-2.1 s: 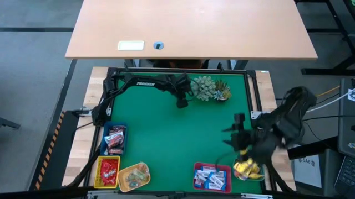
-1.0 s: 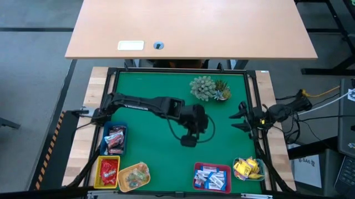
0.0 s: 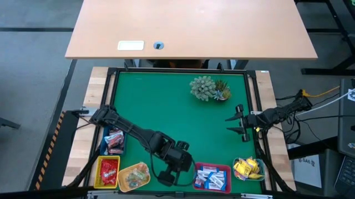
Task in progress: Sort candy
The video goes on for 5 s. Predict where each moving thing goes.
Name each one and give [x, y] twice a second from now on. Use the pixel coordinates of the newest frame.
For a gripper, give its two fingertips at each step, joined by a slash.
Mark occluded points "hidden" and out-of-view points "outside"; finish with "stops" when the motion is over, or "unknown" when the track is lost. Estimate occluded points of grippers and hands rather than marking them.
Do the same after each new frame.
robot's left gripper: [182, 170]/[182, 170] [184, 168]/[184, 168] [170, 176]/[170, 176] [147, 182]/[147, 182] [137, 178]/[138, 179] [136, 170]/[137, 175] [165, 168]/[167, 174] [219, 135]/[218, 141] [210, 117]/[208, 122] [196, 105]/[195, 111] [170, 98]/[169, 104]
robot's right gripper: [226, 129]/[225, 121] [223, 118]/[222, 112] stops

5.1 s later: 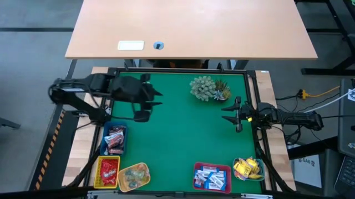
robot's left gripper: [164, 96]/[164, 103] [158, 102]/[158, 107] [154, 105]/[154, 110] [154, 107]/[154, 113] [151, 113]/[150, 118] [151, 112]/[151, 116] [151, 112]/[150, 116] [145, 107]/[145, 112] [138, 104]/[138, 109] [129, 101]/[129, 107] [129, 103]/[128, 109]

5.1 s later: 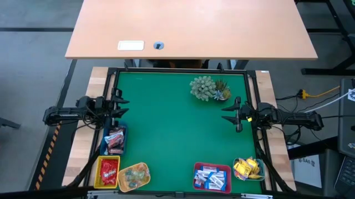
robot's left gripper: [129, 103]/[128, 109] [129, 103]/[128, 109] [139, 105]/[139, 111] stops

